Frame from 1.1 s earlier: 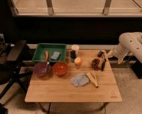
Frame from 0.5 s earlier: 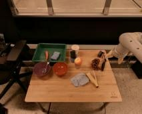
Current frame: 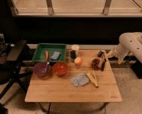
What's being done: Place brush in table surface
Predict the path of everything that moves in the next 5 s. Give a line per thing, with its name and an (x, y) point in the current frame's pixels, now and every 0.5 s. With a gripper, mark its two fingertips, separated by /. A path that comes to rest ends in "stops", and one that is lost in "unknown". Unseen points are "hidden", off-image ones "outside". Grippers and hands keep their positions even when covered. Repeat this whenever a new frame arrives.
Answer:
robot's right gripper: (107, 58)/(121, 63) (107, 58)/(121, 63) (107, 58)/(121, 63) (103, 59)/(116, 63) (98, 58)/(109, 62) (98, 55)/(108, 59) (98, 55)/(109, 60) (100, 57)/(111, 61) (104, 58)/(114, 63) (103, 61)/(113, 66) (102, 65)/(111, 69)

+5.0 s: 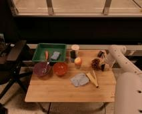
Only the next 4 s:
black-handled dish brush: (103, 60) (104, 60) (103, 58) (102, 54) (98, 50) (94, 49) (90, 54) (87, 58) (87, 60)
robot's right gripper: (102, 65)/(111, 69) (104, 66)/(106, 67) (105, 63)/(106, 64) (108, 57)/(109, 58) (107, 51)/(108, 52) (101, 50)/(102, 51) (99, 55)/(100, 55) (93, 58)/(96, 60) (89, 60)/(97, 65)

